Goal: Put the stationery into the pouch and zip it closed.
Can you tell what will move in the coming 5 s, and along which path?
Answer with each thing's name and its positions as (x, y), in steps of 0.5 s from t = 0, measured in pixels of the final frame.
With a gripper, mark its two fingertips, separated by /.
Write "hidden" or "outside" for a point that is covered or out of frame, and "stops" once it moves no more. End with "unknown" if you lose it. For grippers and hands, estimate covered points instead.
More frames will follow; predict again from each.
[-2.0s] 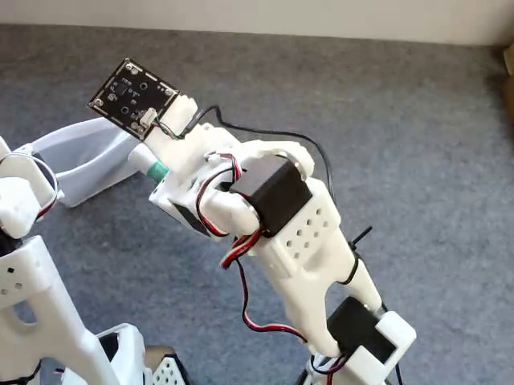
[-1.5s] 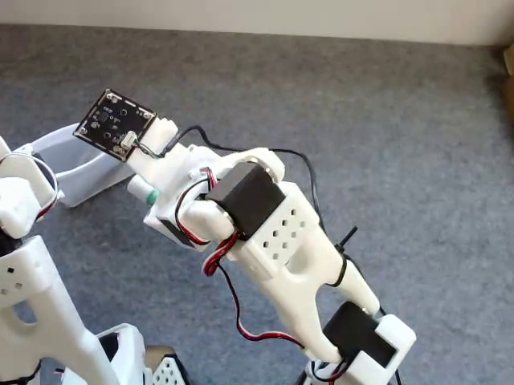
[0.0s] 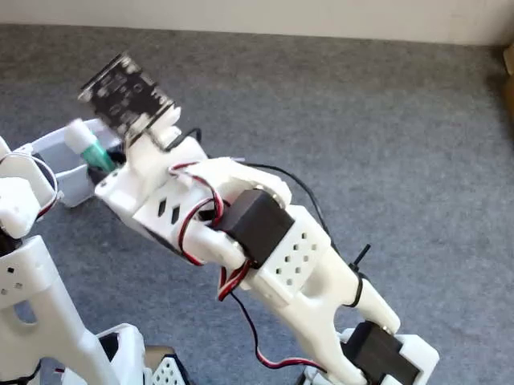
green glue stick with white cap: (92, 149) (92, 115) (87, 96) (80, 87) (73, 100) (66, 112) (61, 124) (62, 129) (63, 134) (82, 151) (86, 155)
right gripper: (88, 167)/(109, 151) (86, 131)/(107, 118) (81, 111)/(101, 99) (73, 101)/(94, 88) (67, 113)/(87, 100) (60, 126)/(80, 112) (56, 137)/(75, 122) (59, 142)/(78, 124) (61, 147)/(81, 126) (62, 148)/(88, 119) (74, 141)/(101, 111)

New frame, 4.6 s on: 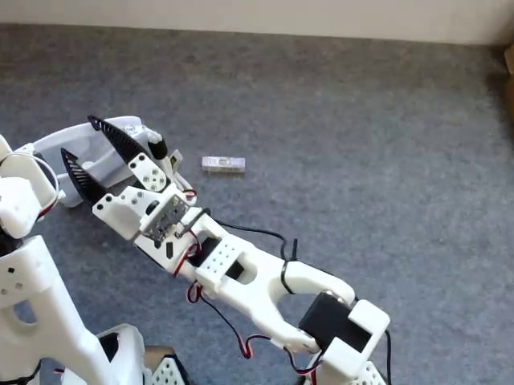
right gripper: (62, 148)/(89, 117) (77, 140)/(104, 109) (122, 120)/(152, 99) (135, 121)/(167, 104) (168, 144)/(199, 125) (192, 162)/(220, 142) (207, 172)/(230, 151) (212, 174)/(228, 155) (212, 172)/(224, 156) (208, 169)/(220, 154) (205, 167)/(217, 151)

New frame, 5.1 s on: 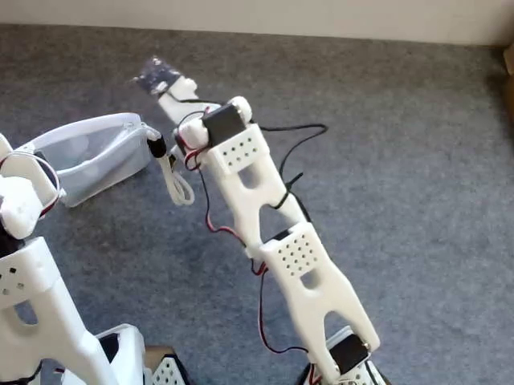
small lavender stationery case: hidden hidden hidden hidden hidden hidden hidden (140, 175) (100, 171) (85, 150) (84, 143)
right gripper: (204, 166)/(216, 151) (197, 167)/(209, 152) (196, 164)/(209, 149) (187, 166)/(201, 152) (184, 186)/(198, 172) (177, 205)/(190, 190) (148, 198)/(163, 183) (113, 171)/(131, 156) (64, 164)/(82, 146) (40, 134)/(58, 116) (46, 129)/(62, 114)

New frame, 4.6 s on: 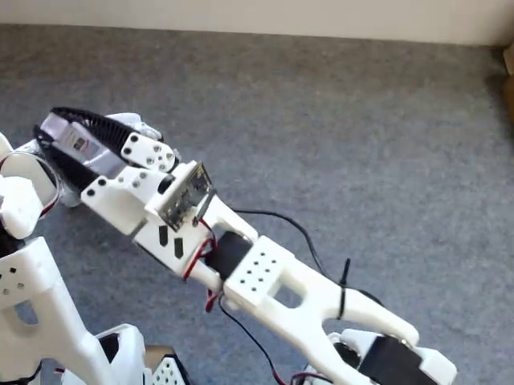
small lavender stationery case: (82, 145) (85, 143) (91, 146) (92, 151) (91, 158) (90, 164) stops
left gripper: (32, 159)/(40, 155) (32, 159)/(40, 155) (32, 159)/(40, 155) (32, 159)/(40, 155) (32, 159)/(40, 155) (32, 159)/(40, 155) (32, 159)/(40, 155) (34, 159)/(42, 155) (43, 158)/(51, 155) stops
right gripper: (35, 128)/(53, 110) (49, 129)/(64, 115) (52, 129)/(71, 107) (65, 127)/(85, 103) (82, 123)/(104, 101) (104, 122)/(126, 100) (143, 143)/(166, 121) (167, 184)/(186, 164) (169, 183)/(188, 163) (159, 161)/(180, 145) (153, 155)/(173, 141)

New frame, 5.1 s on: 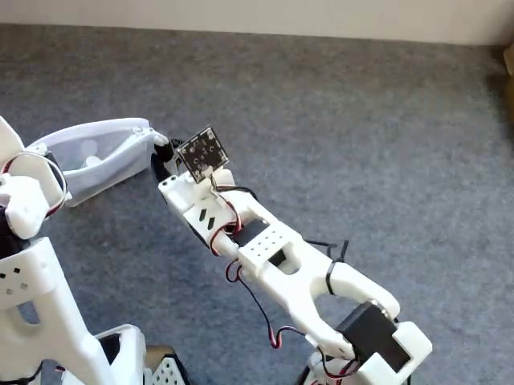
translucent white mesh zipper pouch: (95, 159) (95, 159) (95, 159) (95, 159) (113, 168) (119, 168) (140, 160) (165, 150) (192, 151) (203, 154) (203, 151)
green glue stick with white cap: (95, 156) (95, 156) (95, 156) (95, 156) (108, 167) (112, 168) (143, 171) hidden (202, 152) (201, 151) (201, 148)
small lavender stationery case: (94, 164) (94, 164) (94, 164) (94, 164) (104, 174) (100, 180) hidden hidden hidden hidden hidden
left gripper: (43, 158)/(51, 155) (43, 158)/(51, 155) (43, 158)/(51, 155) (43, 158)/(51, 155) (63, 158)/(69, 156) (70, 154)/(76, 151) (109, 137)/(116, 134) (159, 130)/(167, 127) (191, 133)/(198, 130) (195, 136)/(202, 131) (162, 138)/(172, 124)
right gripper: (153, 154)/(172, 140) (151, 148)/(171, 134) (150, 147)/(168, 136) (153, 151)/(168, 141) (167, 167)/(182, 157) (172, 184)/(189, 173) (168, 205)/(186, 194) (163, 216)/(181, 205) (160, 219)/(179, 206) (162, 217)/(180, 205) (165, 213)/(184, 201)

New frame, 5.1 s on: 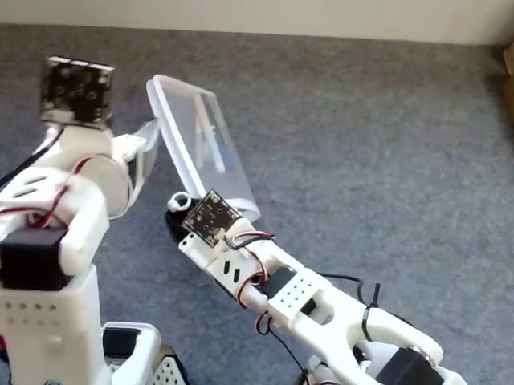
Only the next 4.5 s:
translucent white mesh zipper pouch: (203, 150) (209, 127) (212, 136) (218, 150) (208, 172) (203, 181) (207, 171) (209, 167) stops
green glue stick with white cap: (201, 147) hidden hidden hidden hidden (205, 168) (202, 157) (201, 152) stops
left gripper: (146, 138)/(157, 120) (115, 157)/(124, 144) (120, 169)/(130, 156) (146, 183)/(156, 170) (173, 200)/(182, 190) (186, 215)/(196, 209) (179, 228)/(190, 226) (179, 219)/(193, 233) (186, 197)/(205, 232) (210, 177)/(225, 222)
right gripper: (166, 213)/(185, 201) (183, 184)/(201, 173) (202, 197)/(220, 184) (213, 221)/(230, 209) (203, 249)/(219, 236) (207, 259)/(222, 247) (231, 244)/(246, 232) (245, 234)/(259, 224) (251, 230)/(264, 221) (251, 230)/(264, 221)

